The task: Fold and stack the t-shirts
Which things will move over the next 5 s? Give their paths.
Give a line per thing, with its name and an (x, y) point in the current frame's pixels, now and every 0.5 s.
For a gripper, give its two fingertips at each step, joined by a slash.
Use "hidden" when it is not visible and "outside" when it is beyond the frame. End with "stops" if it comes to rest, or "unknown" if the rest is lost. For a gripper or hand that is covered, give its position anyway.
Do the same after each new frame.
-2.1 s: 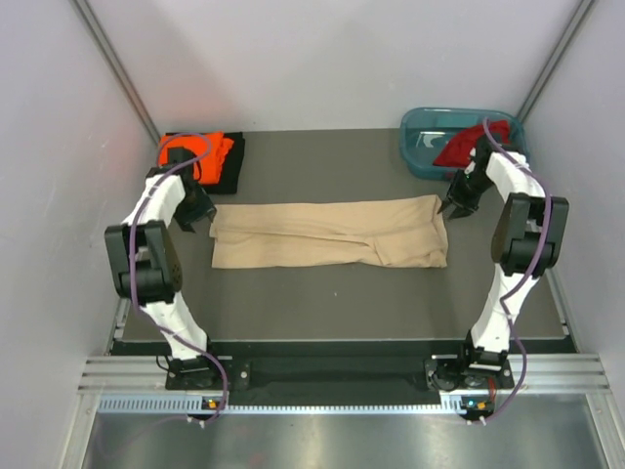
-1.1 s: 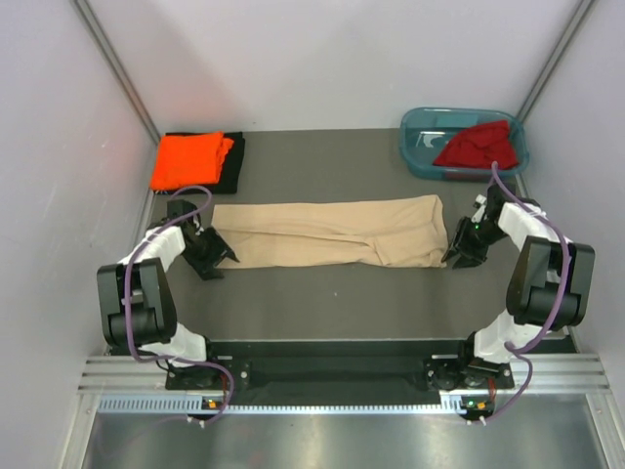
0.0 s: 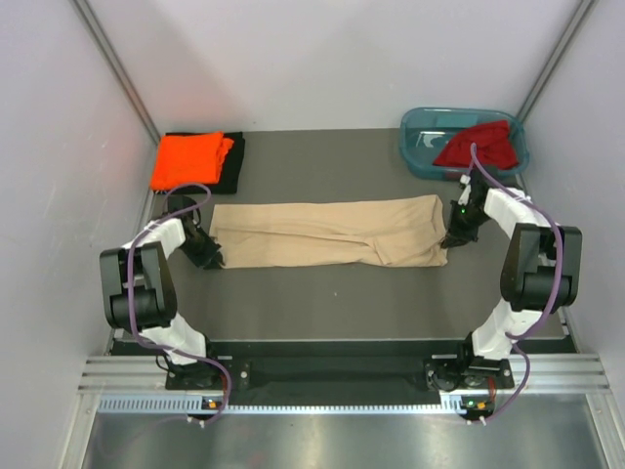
beige t-shirt: (332, 233) (331, 233) (327, 233) (322, 234) (320, 234) (319, 234) (319, 235) stops
robot's left gripper: (221, 266)/(223, 264) (218, 263)/(218, 263) (216, 266)/(216, 266) (208, 268)/(208, 268) (207, 269)/(207, 269) (207, 269)/(207, 269) (206, 270)/(206, 270) (206, 270)/(206, 270) (206, 270)/(206, 270) (206, 270)/(206, 270) (203, 274)/(211, 268)
robot's right gripper: (443, 247)/(444, 247) (445, 252)/(453, 254) (433, 260)/(439, 262) (425, 258)/(425, 258) (433, 260)/(434, 260) (441, 258)/(449, 262) (433, 258)/(439, 263) (435, 257)/(440, 262) (442, 264)/(442, 264) (449, 265)/(454, 269) (435, 251)/(445, 256)

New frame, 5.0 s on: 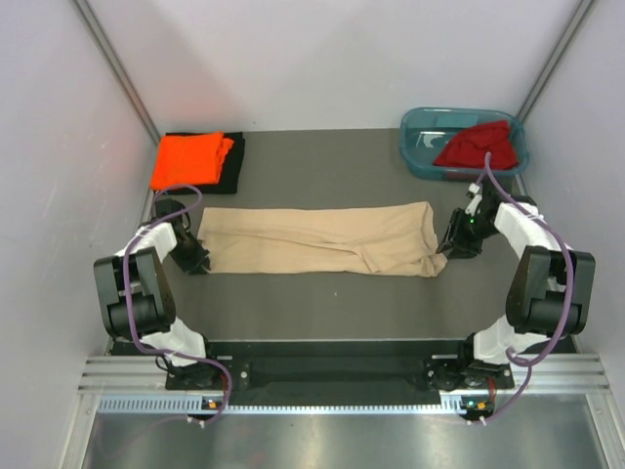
robot's left gripper: (205, 272)/(208, 269) (208, 268)/(219, 256) (249, 256)/(260, 249) (249, 244)/(259, 238) (251, 245)/(261, 239) (255, 247)/(265, 241) (261, 247)/(274, 239) (303, 248)/(316, 240) (347, 244)/(351, 242) (353, 242)/(356, 241) (352, 239)/(355, 238)
robot's right gripper: (439, 253)/(448, 257) (425, 248)/(435, 256) (426, 247)/(434, 254) (424, 241)/(424, 241) (418, 209)/(418, 209) (402, 198)/(402, 198) (402, 197)/(402, 197) (407, 209)/(407, 209) (413, 208)/(413, 209) (416, 214)/(416, 214) (422, 226)/(423, 226)

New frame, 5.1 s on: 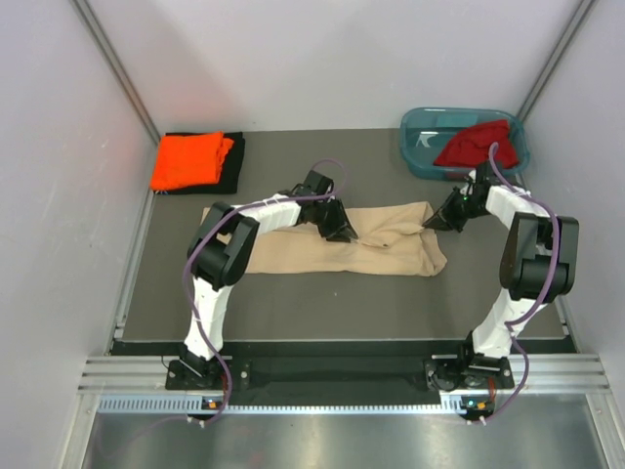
robot's left gripper: (350, 240)/(356, 236) (381, 231)/(397, 225) (369, 255)/(386, 252) (378, 250)/(385, 248) (366, 244)/(366, 244) (364, 248)/(364, 248) (353, 249)/(363, 246) (354, 228)/(356, 227) (355, 239)/(355, 239) (348, 235)/(348, 235) (353, 229)/(353, 229)
robot's right gripper: (424, 226)/(424, 227) (426, 222)/(426, 223) (427, 223)/(427, 223) (427, 223)/(427, 223) (427, 225)/(427, 225) (428, 233)/(428, 233) (428, 236)/(430, 237) (410, 218)/(412, 220) (395, 223)/(395, 223) stops

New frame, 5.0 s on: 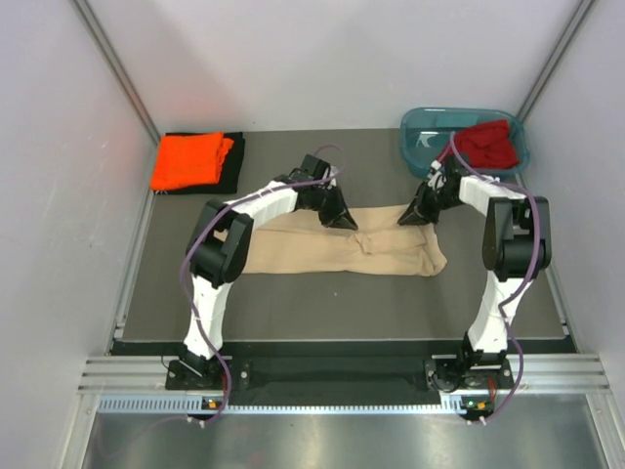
robot's left gripper: (357, 228)/(357, 228) (367, 250)/(367, 250) (364, 249)/(364, 249) (363, 250)/(369, 247) (315, 246)/(322, 243) (266, 257)/(270, 254) (262, 271)/(265, 268) (259, 271)/(262, 269) (259, 271)/(262, 269) (259, 262)/(262, 260) (255, 256)/(259, 253)
robot's right gripper: (399, 223)/(400, 224) (403, 237)/(404, 237) (410, 233)/(411, 234) (427, 259)/(433, 264) (436, 265)/(443, 269) (430, 267)/(434, 269) (434, 269)/(434, 269) (440, 261)/(440, 261) (439, 264)/(440, 265) (418, 243)/(421, 244) (423, 260)/(425, 261)

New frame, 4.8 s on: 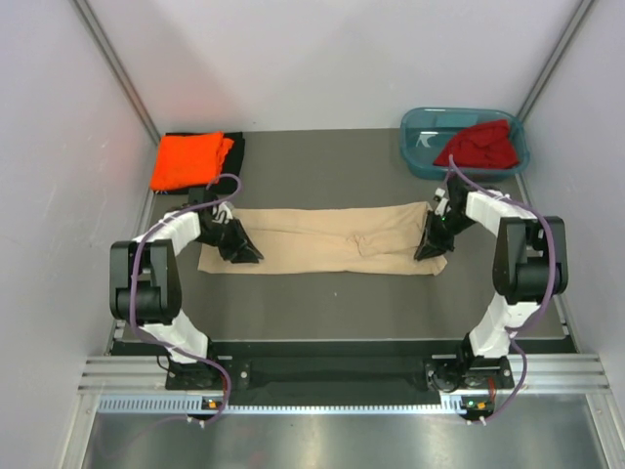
beige t-shirt: (321, 240) (321, 240) (321, 240) (321, 240) (328, 238) (340, 235) stops
robot's left gripper: (259, 260)/(262, 257) (248, 252)/(254, 248) (222, 247)/(236, 239) (213, 253)/(228, 243) (215, 255)/(230, 246) (243, 238)/(260, 234) (229, 226)/(246, 222) (211, 229)/(227, 224) (195, 224)/(211, 215) (187, 227)/(204, 216) (183, 232)/(199, 219)
robot's right gripper: (416, 258)/(418, 259) (423, 255)/(430, 258) (416, 250)/(431, 266) (420, 261)/(431, 280) (433, 260)/(436, 266) (454, 226)/(454, 227) (441, 234)/(454, 246) (297, 260)/(310, 266) (246, 283)/(257, 295) (247, 279)/(255, 293) (245, 284)/(251, 296)

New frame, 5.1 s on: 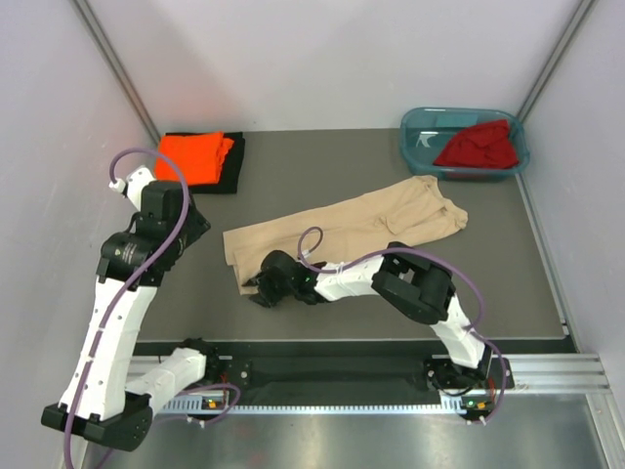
beige t-shirt: (344, 234) (344, 235) (343, 239) (350, 261) (350, 264) (350, 264) (350, 264) (350, 264) (336, 263) (313, 263) (311, 262)
robot's left gripper: (183, 232)/(200, 219) (183, 231)/(200, 219) (190, 231)/(208, 221) (243, 245)/(263, 242) (265, 265)/(284, 262) (313, 219)/(329, 220) (323, 226)/(334, 229) (336, 235)/(340, 236) (324, 234)/(324, 234) (284, 237)/(284, 237) (282, 239)/(282, 239)
robot's right gripper: (245, 285)/(250, 296) (246, 288)/(248, 292) (260, 299)/(260, 299) (300, 352)/(300, 352) (328, 318)/(345, 322) (410, 217)/(433, 231) (433, 210)/(455, 224) (432, 212)/(453, 226) (430, 215)/(449, 228) (404, 213)/(423, 225) (385, 201)/(401, 208)

